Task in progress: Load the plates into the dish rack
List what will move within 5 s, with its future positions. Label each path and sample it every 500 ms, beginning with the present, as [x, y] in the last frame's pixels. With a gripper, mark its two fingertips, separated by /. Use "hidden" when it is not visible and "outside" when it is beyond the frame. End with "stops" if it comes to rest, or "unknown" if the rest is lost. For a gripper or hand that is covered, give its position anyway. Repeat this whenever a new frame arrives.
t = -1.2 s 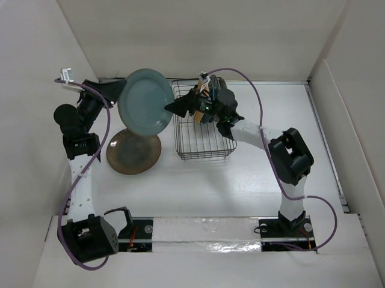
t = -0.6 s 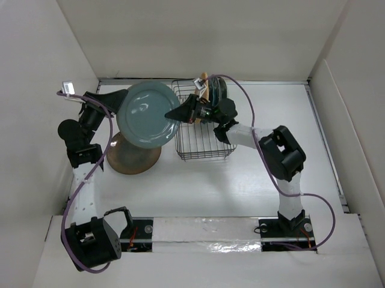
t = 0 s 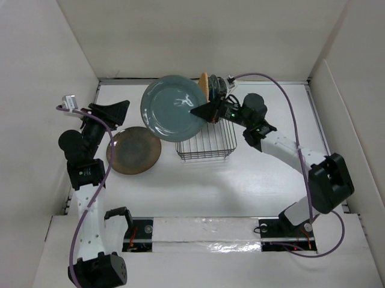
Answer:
teal plate: [174, 109] [194, 84] [200, 93] [198, 95] [195, 99] stops
brown speckled plate: [134, 151] [134, 151] [134, 151] [134, 151] [134, 151] [134, 151] [134, 151] [134, 149] [138, 145] [137, 139] [130, 127]
robot's left gripper: [120, 103]/[127, 100] [151, 122]/[153, 122] [162, 131]/[168, 132] [162, 135]/[169, 136] [162, 137]/[170, 138] [158, 135]/[167, 135] [111, 160]/[121, 144] [122, 182]/[128, 165] [130, 167]/[130, 160] [128, 157]/[128, 155] [117, 149]/[119, 147]
robot's right gripper: [191, 110]/[191, 110] [208, 85]/[209, 85] [209, 94]/[209, 94] [204, 93]/[205, 93] [193, 101]/[201, 102] [207, 94]/[214, 94] [225, 135]/[228, 134] [226, 136]/[234, 134] [228, 136]/[235, 134] [225, 138]/[233, 136] [210, 138]/[222, 133]

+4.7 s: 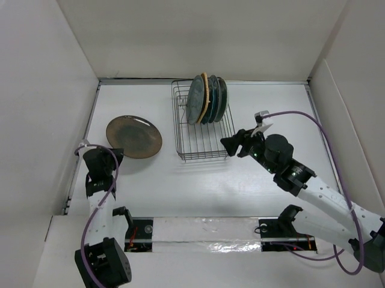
brown speckled plate: [134, 137] [126, 118] [150, 104] [163, 108] [168, 112] [169, 112] [177, 98] [192, 90] [195, 92] [190, 95] [187, 99]
robot's left gripper: [120, 150]/[121, 148] [111, 136]/[113, 133] [125, 115]/[126, 113] [137, 116]/[139, 114] [142, 117]/[143, 116] [142, 119]/[143, 118] [141, 119]/[147, 116] [151, 128]/[161, 128] [155, 134]/[166, 136] [151, 135]/[163, 136] [150, 134]/[163, 136]
robot's right gripper: [221, 139]/[231, 136] [194, 137]/[207, 131] [174, 123]/[185, 116] [185, 119]/[196, 114] [189, 125]/[199, 122] [181, 122]/[182, 122] [186, 111]/[187, 111] [210, 91]/[212, 91] [198, 94]/[200, 94] [196, 98]/[198, 98] [183, 101]/[198, 101]

